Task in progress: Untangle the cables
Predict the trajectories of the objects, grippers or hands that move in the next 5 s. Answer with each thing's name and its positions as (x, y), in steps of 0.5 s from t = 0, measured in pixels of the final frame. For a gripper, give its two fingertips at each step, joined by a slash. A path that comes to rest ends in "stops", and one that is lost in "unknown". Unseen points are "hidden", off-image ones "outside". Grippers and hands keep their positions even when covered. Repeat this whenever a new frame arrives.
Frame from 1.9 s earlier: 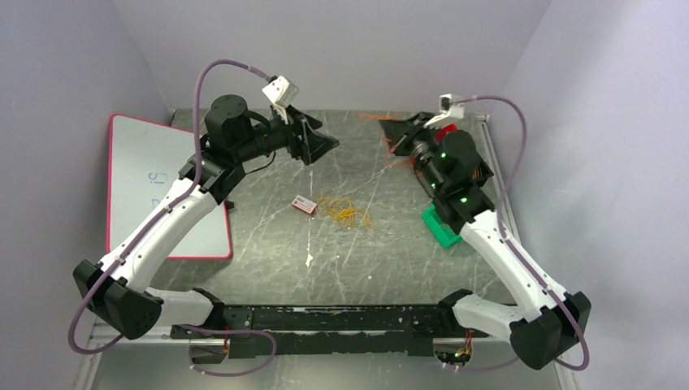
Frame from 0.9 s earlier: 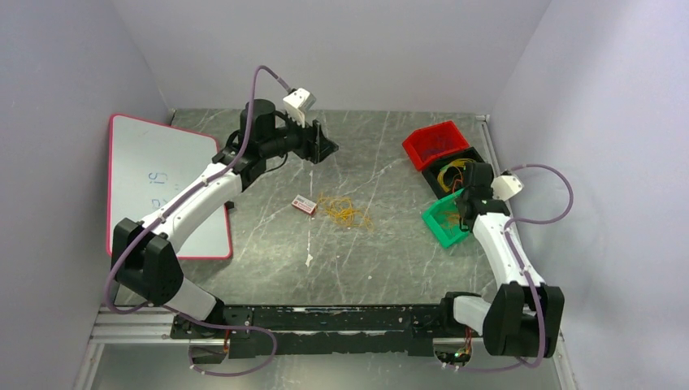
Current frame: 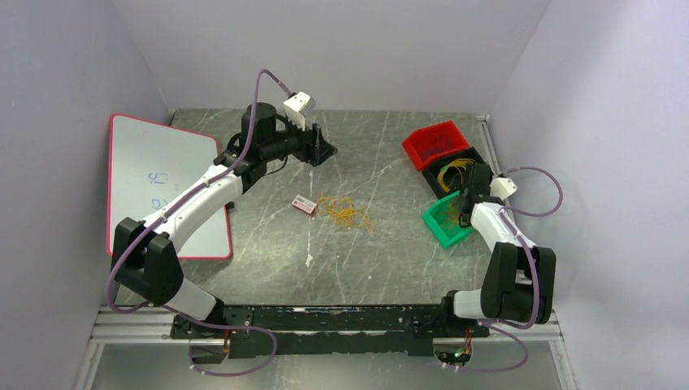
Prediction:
robot's right gripper: (462, 205)/(470, 215) (471, 180)/(486, 198) (473, 202)/(485, 219) (481, 218)/(482, 236) (480, 216)/(480, 232) (483, 215)/(485, 231) (477, 217)/(479, 229) (474, 223)/(475, 228) (481, 211)/(485, 226) (469, 186)/(482, 198) (455, 206)/(467, 209)

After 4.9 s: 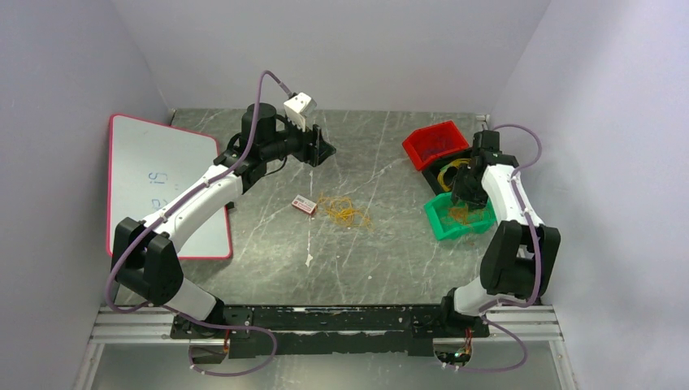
robot's left gripper: (319, 138)/(335, 150) (319, 138)/(335, 150) (319, 138)/(335, 150) (319, 138)/(335, 150) (319, 138)/(335, 150) (318, 138)/(335, 149) (318, 138)/(335, 150) (318, 137)/(335, 149) (313, 138)/(330, 148) (294, 156)/(316, 163) (282, 174)/(309, 176)
robot's right gripper: (455, 204)/(468, 207) (451, 213)/(462, 215) (457, 220)/(457, 220) (469, 189)/(469, 189) (458, 192)/(458, 192) (462, 200)/(462, 200) (456, 200)/(468, 204) (449, 183)/(461, 187) (417, 159)/(429, 162) (375, 170)/(394, 169) (361, 194)/(381, 192)

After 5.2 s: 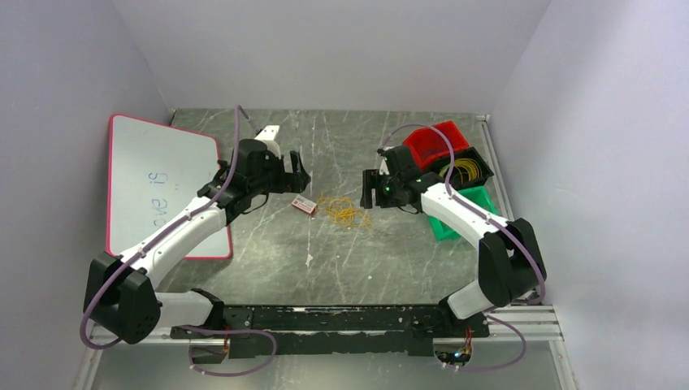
yellow cable: (342, 211) (342, 211) (342, 211) (343, 211) (347, 200) (340, 129) (340, 159) (329, 161) (322, 164) (327, 166) (327, 165)
yellow cable: (347, 213) (347, 213) (347, 213) (347, 213) (348, 201) (339, 134) (340, 168) (328, 170) (323, 175) (330, 196) (331, 193)
robot's left gripper: (281, 176)/(309, 177) (294, 179)/(316, 183) (295, 178)/(317, 182) (295, 177)/(317, 181) (289, 166)/(314, 172) (290, 130)/(314, 145) (301, 120)/(324, 136) (321, 137)/(325, 140) (321, 129)/(321, 130) stops
robot's right gripper: (362, 204)/(382, 202) (360, 209)/(375, 210) (367, 218)/(376, 218) (367, 221)/(370, 221) (366, 185)/(366, 185) (357, 114)/(357, 114) (343, 128)/(343, 128) (342, 129)/(342, 129) (341, 139)/(351, 137) (329, 140)/(345, 134) (332, 133)/(351, 129)

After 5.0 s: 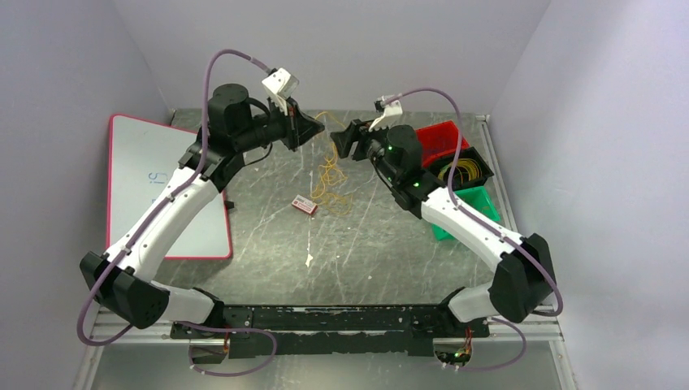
yellow cable: (327, 165) (325, 154) (323, 144) (322, 132) (308, 123) (294, 114) (281, 105) (241, 83) (252, 94) (261, 97) (269, 98)
yellow cable: (331, 193) (341, 192) (351, 192) (359, 193) (359, 195) (359, 197) (360, 198) (351, 204) (354, 206) stops
robot's left gripper: (323, 126)/(324, 126) (318, 118)/(319, 119) (297, 102)/(298, 103) (286, 81)/(287, 82) (268, 43)/(269, 44) (264, 35)/(265, 35) (232, 7)/(233, 7) outside outside (243, 14)/(244, 14) (250, 17)/(251, 17)
robot's right gripper: (332, 133)/(351, 129) (341, 128)/(356, 128) (363, 151)/(371, 151) (367, 178)/(372, 178) (366, 190)/(370, 190) (368, 195)/(371, 195) (371, 202)/(371, 202) (373, 213)/(373, 213) (363, 199)/(372, 198) (365, 170)/(380, 166) (327, 141)/(339, 136)

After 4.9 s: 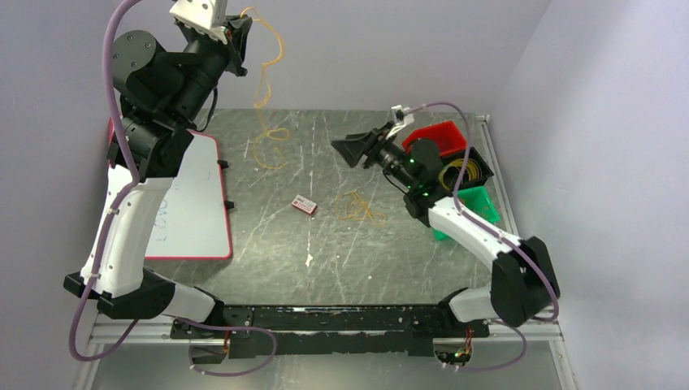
yellow cable: (268, 99) (276, 93) (279, 96) (280, 99) (287, 98) (299, 94) (303, 101) (299, 117) (291, 129) (297, 132) (303, 135)
robot's left gripper: (250, 16)/(251, 17) (254, 20)/(255, 20) (255, 21)/(256, 21) (259, 26)/(260, 27) (260, 28)/(261, 28) (244, 24)/(245, 24) (221, 23)/(222, 23) (250, 48)/(251, 48) (282, 65)/(283, 65) (286, 67)/(287, 68) (291, 70)/(292, 71)
robot's right gripper: (333, 142)/(346, 136) (304, 135)/(313, 129) (289, 145)/(296, 140) (289, 143)/(291, 141) (295, 155)/(295, 155) (342, 163)/(342, 163) (402, 168)/(402, 168) (383, 156)/(383, 156) (357, 138)/(362, 134) (318, 140)/(328, 128) (303, 124)/(311, 111)

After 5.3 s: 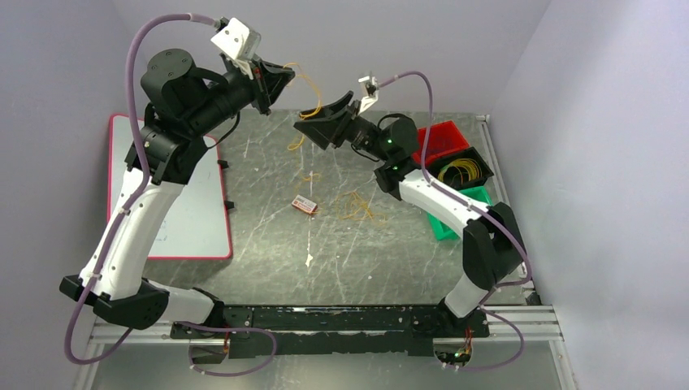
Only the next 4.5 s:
yellow cable: (307, 137) (316, 131) (383, 130) (436, 148) (455, 141) (474, 133) (465, 153) (458, 166) (466, 146) (465, 152)
robot's left gripper: (294, 71)/(294, 71) (291, 73)/(295, 77) (287, 118)/(311, 135) (303, 128)/(326, 142) (307, 135)/(329, 148) (295, 136)/(321, 147) stops
robot's right gripper: (295, 123)/(300, 114) (304, 117)/(304, 117) (376, 92)/(376, 92) (444, 109)/(444, 109) (479, 112)/(479, 112) (496, 98)/(496, 98) (485, 127)/(485, 127) (483, 143)/(483, 143) (496, 108)/(496, 108) (495, 113)/(495, 113)

